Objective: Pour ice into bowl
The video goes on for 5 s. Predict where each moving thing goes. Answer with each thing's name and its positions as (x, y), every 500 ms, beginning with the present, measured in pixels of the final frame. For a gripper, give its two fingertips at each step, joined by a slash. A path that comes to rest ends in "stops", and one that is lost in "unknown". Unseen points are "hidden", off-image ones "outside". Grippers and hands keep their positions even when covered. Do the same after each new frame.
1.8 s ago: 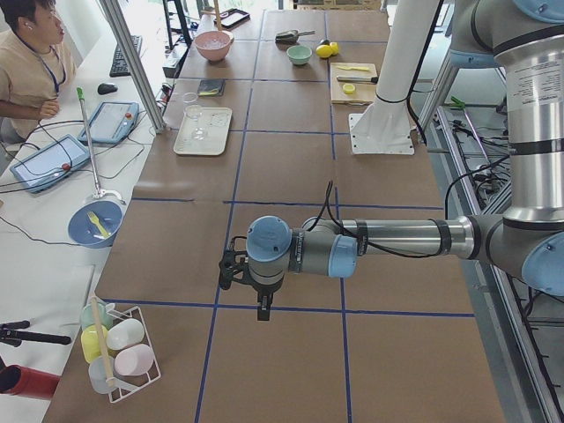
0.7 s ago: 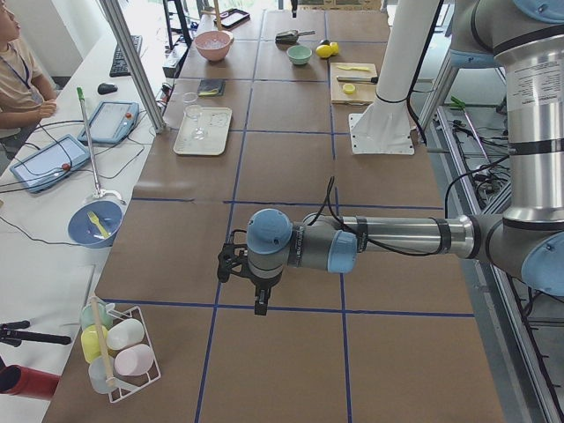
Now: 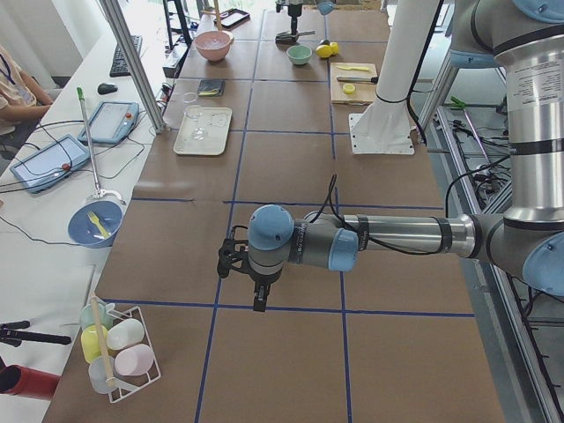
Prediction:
green bowl: (299, 56) (299, 56) (299, 56) (298, 57) (292, 69) (286, 80) (287, 107) (288, 135) (288, 146) stops
robot's left gripper: (260, 304)/(266, 272) (260, 304)/(266, 272) (261, 304)/(266, 272) (261, 305)/(266, 273) (261, 306)/(266, 274) (260, 305)/(266, 273) (256, 295)/(264, 263) (256, 294)/(264, 263) (255, 294)/(263, 262) (254, 285)/(265, 255) (255, 256)/(267, 230)
robot's right gripper: (295, 44)/(295, 38) (298, 51)/(298, 44) (301, 56)/(301, 49) (300, 57)/(300, 55) (293, 55)/(293, 55) (288, 77)/(288, 77) (298, 121)/(298, 121) (294, 142)/(294, 142) (294, 145)/(295, 143) (281, 128)/(288, 124) (275, 97)/(283, 96)

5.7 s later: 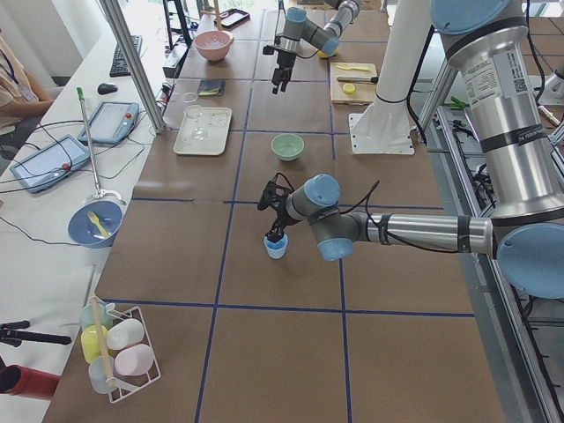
light blue cup: (276, 244) (276, 244) (276, 244) (276, 244) (276, 244) (276, 244) (276, 244) (276, 244) (275, 244) (274, 241) (270, 227)
robot's left gripper: (268, 236)/(278, 212) (283, 249)/(287, 225) (288, 248)/(291, 225) (293, 253)/(294, 231) (288, 251)/(289, 230) (285, 259)/(286, 238) (282, 255)/(282, 234) (277, 258)/(277, 237) (273, 259)/(271, 239) (271, 259)/(269, 240) (262, 234)/(263, 220)

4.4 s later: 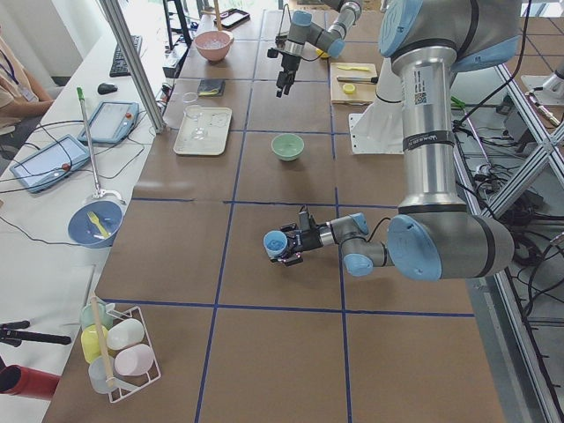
light blue cup: (275, 244) (270, 232) (272, 199) (275, 164) (278, 148) (281, 145) (283, 143) stops
robot's left gripper: (271, 259)/(270, 239) (265, 246)/(265, 232) (255, 182)/(259, 172) (263, 152)/(269, 151) (271, 148)/(278, 153) (273, 138)/(279, 150) (275, 135)/(282, 149) (277, 137)/(283, 151) (277, 137)/(283, 152) (277, 133)/(284, 148) (279, 139)/(288, 151)

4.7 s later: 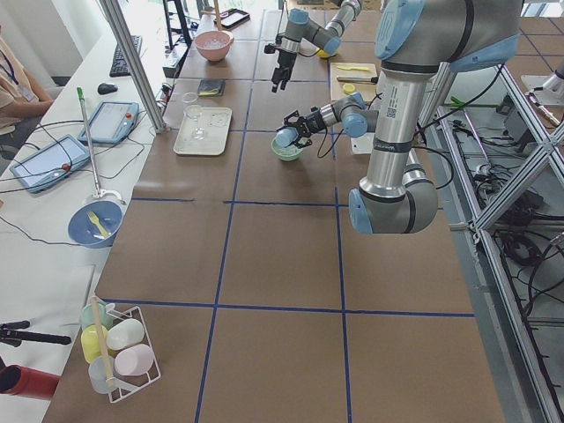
light blue cup: (286, 137) (286, 144) (286, 151) (286, 159) (283, 181) (278, 206) (274, 231) (273, 239) stops
robot's left gripper: (278, 132)/(285, 147) (280, 144)/(289, 153) (288, 155)/(293, 153) (285, 169)/(286, 160) (281, 199)/(280, 187) (273, 228)/(272, 214) (269, 247)/(267, 231) (268, 252)/(267, 236) (268, 254)/(267, 238) (270, 253)/(268, 232) (272, 253)/(270, 231)

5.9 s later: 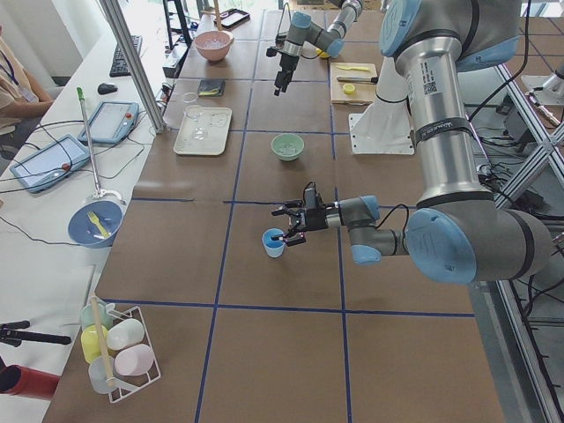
green bowl: (287, 146) (287, 146) (287, 146) (287, 146) (287, 146) (287, 146) (287, 146) (287, 146) (287, 146) (287, 143) (285, 126)
robot's left gripper: (271, 237)/(272, 215) (264, 238)/(267, 217) (246, 245)/(255, 225) (234, 271)/(248, 252) (237, 288)/(251, 265) (231, 298)/(246, 274) stops
robot's right gripper: (278, 98)/(284, 95) (278, 98)/(285, 95) (282, 101)/(288, 98) (286, 109)/(291, 106) (286, 123)/(292, 117) (286, 137)/(291, 128) (292, 141)/(294, 131) (292, 144)/(293, 134) (292, 146)/(293, 136) (292, 147)/(293, 138) (292, 144)/(292, 142)

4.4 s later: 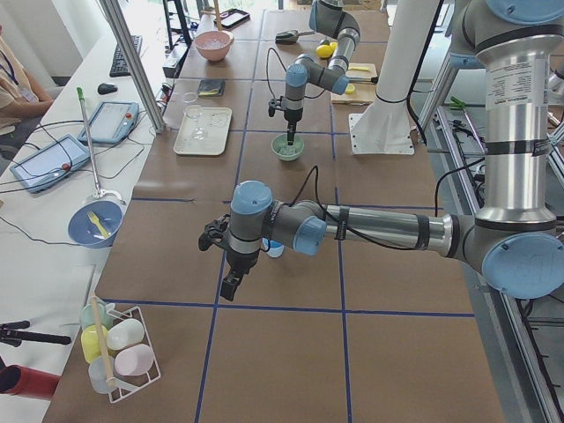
green bowl: (287, 146) (286, 129) (284, 112) (284, 97) (286, 83) (288, 70) (289, 61) stops
robot's left gripper: (230, 298)/(245, 274) (231, 299)/(246, 275) (231, 298)/(246, 274) (235, 291)/(250, 268) (237, 287)/(253, 263) (240, 287)/(255, 263) (240, 287)/(255, 264) (240, 288)/(255, 264) (240, 290)/(255, 267) (246, 289)/(260, 264) (255, 293)/(267, 265)
robot's right gripper: (292, 147)/(293, 138) (292, 144)/(292, 143) (289, 125)/(289, 125) (284, 87)/(285, 87) (287, 70)/(287, 69) (290, 61)/(290, 61) (292, 61)/(293, 61) (292, 62)/(293, 61) (286, 51)/(289, 48) (284, 35)/(286, 32) (284, 19)/(282, 12)

